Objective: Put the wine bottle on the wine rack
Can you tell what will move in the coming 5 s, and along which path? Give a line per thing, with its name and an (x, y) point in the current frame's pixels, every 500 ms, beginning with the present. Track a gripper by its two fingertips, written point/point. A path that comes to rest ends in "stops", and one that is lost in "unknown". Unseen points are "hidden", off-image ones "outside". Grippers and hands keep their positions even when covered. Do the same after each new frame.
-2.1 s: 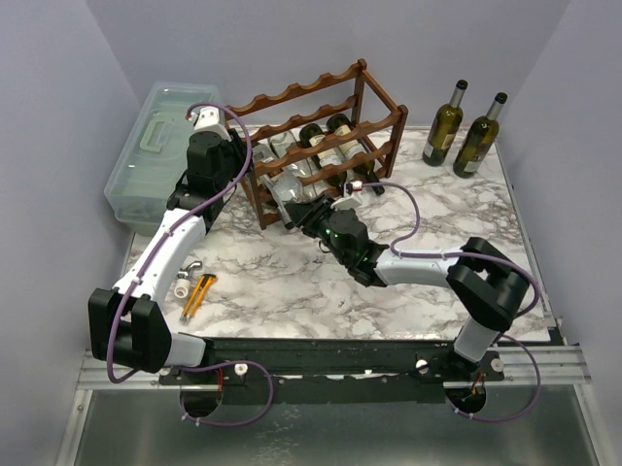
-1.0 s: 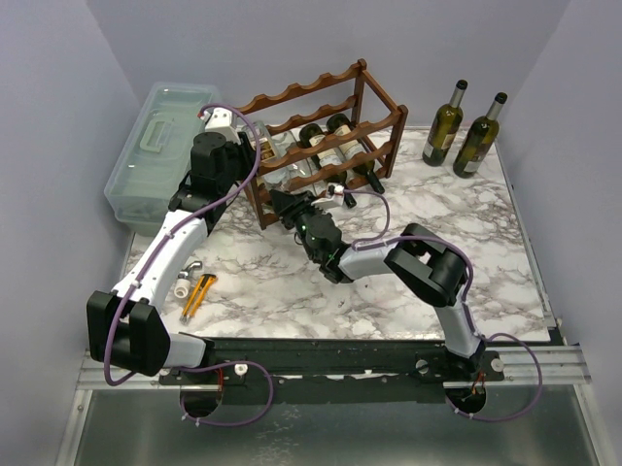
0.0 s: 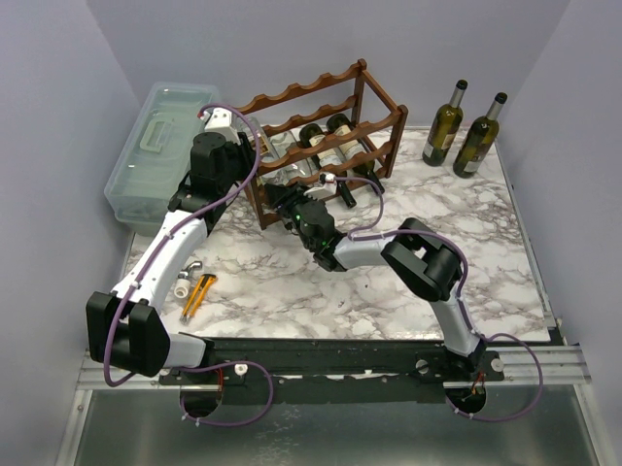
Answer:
green wine bottle with brown and white label: (444, 127) (444, 127) (444, 127) (444, 127) (444, 127) (444, 127) (444, 127) (442, 136) (433, 182) (396, 225) (350, 251)
robot's left gripper: (247, 155)/(258, 154) (247, 155)/(258, 155) (243, 156)/(261, 155) (237, 155)/(267, 158) (262, 149)/(289, 161) (269, 152)/(293, 164) (271, 154)/(294, 166) (272, 155)/(294, 166) (274, 156)/(296, 166) (300, 169)/(321, 187) (350, 215)/(364, 243)
robot's right gripper: (267, 184)/(275, 187) (264, 183)/(283, 190) (273, 192)/(300, 197) (347, 175)/(381, 174) (424, 127)/(454, 143) (439, 72)/(469, 87) (442, 89)/(467, 98) (453, 91)/(461, 94) (451, 141)/(460, 145) (409, 195)/(416, 198) (391, 209)/(394, 214)

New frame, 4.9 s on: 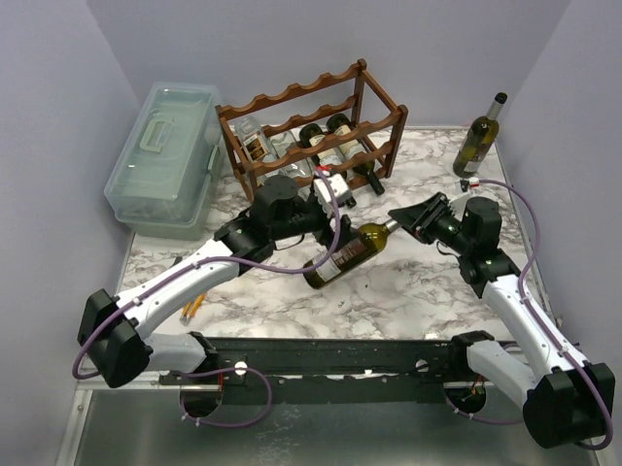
green wine bottle with brown and white label: (351, 252) (346, 247) (331, 241) (322, 247) (318, 252) (316, 255) (313, 259) (319, 256) (322, 245) (322, 224) (335, 211)
robot's left gripper: (345, 204)/(361, 231) (345, 227)/(360, 254) (331, 228)/(345, 253) (317, 235)/(323, 262) (318, 247)/(316, 273) (318, 248)/(315, 273) (316, 251)/(315, 279) (328, 209)/(343, 254) (244, 137)/(285, 149) (230, 154)/(266, 154) (245, 164)/(267, 166)
robot's right gripper: (392, 212)/(395, 217) (391, 207)/(393, 211) (386, 207)/(393, 215) (389, 219)/(411, 222) (349, 270)/(367, 266) (348, 292)/(353, 290) (346, 293)/(351, 291) (351, 290)/(357, 289) (349, 285)/(354, 285) (346, 270)/(350, 269) (349, 255)/(355, 256)

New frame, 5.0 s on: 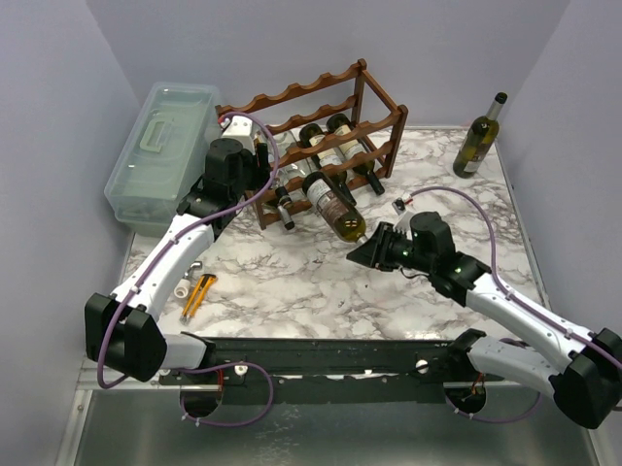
green wine bottle with brown and white label: (336, 210) (331, 192) (318, 179) (305, 159) (300, 149) (293, 142) stops
robot's left gripper: (245, 164)/(268, 166) (246, 165)/(267, 166) (247, 165)/(267, 167) (248, 165)/(267, 167) (248, 165)/(266, 167) (248, 165)/(266, 167) (249, 165)/(265, 167) (251, 164)/(267, 166) (243, 175)/(278, 179) (242, 147)/(280, 147) (255, 153)/(291, 161)
robot's right gripper: (349, 255)/(355, 256) (342, 237)/(348, 238) (329, 224)/(335, 226) (308, 200)/(314, 202) (304, 193)/(310, 194) (298, 184)/(304, 184) (293, 183)/(310, 184) (301, 191)/(326, 193) (320, 183)/(348, 184) (377, 181)/(412, 180) (414, 155)/(455, 161)

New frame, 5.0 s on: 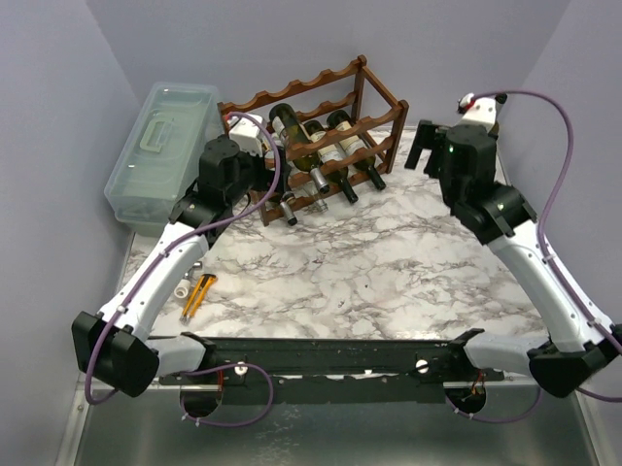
green wine bottle with tan label: (478, 141) (478, 141) (465, 153) (446, 169) (416, 197) (365, 243) (331, 263) (324, 251) (317, 247) (309, 253) (304, 257)
robot's left gripper: (254, 157)/(289, 166) (244, 155)/(282, 164) (249, 160)/(287, 169) (252, 162)/(288, 172) (264, 165)/(298, 176) (317, 184)/(344, 209) (339, 222)/(354, 256) (334, 228)/(345, 254) (314, 228)/(318, 255) (312, 238)/(307, 264) (313, 243)/(307, 268)
robot's right gripper: (418, 145)/(459, 152) (493, 97)/(525, 118) (485, 92)/(511, 110) (480, 106)/(488, 110) (449, 172)/(458, 175) (385, 223)/(390, 226) (372, 227)/(376, 232) (376, 217)/(379, 220) (372, 223)/(390, 228) (356, 267)/(373, 263) (338, 299)/(343, 296)

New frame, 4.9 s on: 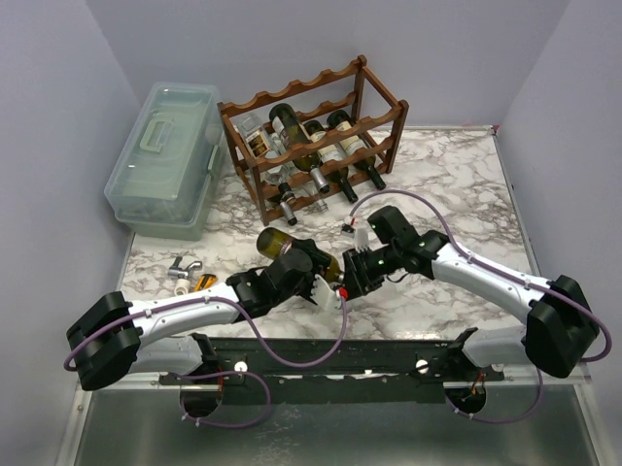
green wine bottle with tan label: (302, 257) (316, 256) (328, 247) (349, 218) (374, 199) (367, 185) (353, 169) (334, 136) (327, 125) stops
robot's left gripper: (314, 242)/(307, 267) (322, 243)/(319, 275) (317, 208)/(332, 245) (250, 129)/(291, 135) (238, 150)/(269, 152) (248, 155)/(266, 156) stops
robot's right gripper: (340, 298)/(345, 295) (343, 295)/(349, 292) (357, 297)/(363, 295) (367, 271)/(374, 269) (386, 250)/(395, 250) (373, 231)/(381, 230) (360, 215)/(369, 214) (352, 188)/(359, 186) (341, 172)/(347, 170) stops

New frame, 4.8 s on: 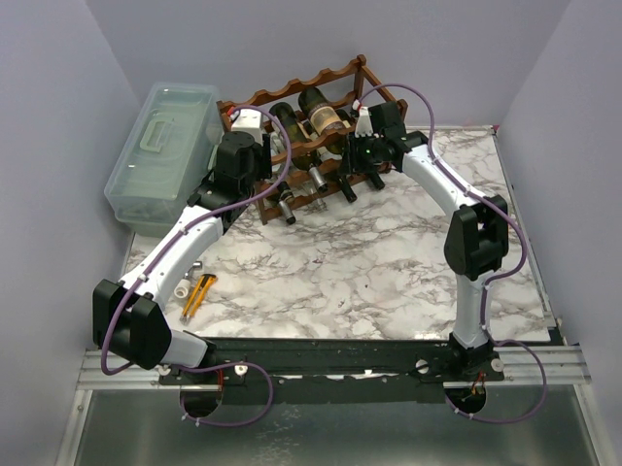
robot's right gripper: (339, 173)/(346, 172) (339, 173)/(346, 172) (339, 173)/(346, 172) (341, 178)/(348, 177) (340, 177)/(347, 176) (338, 174)/(344, 173) (339, 173)/(346, 173) (333, 173)/(347, 172) (334, 177)/(356, 174) (343, 174)/(354, 173) (341, 171)/(363, 170)

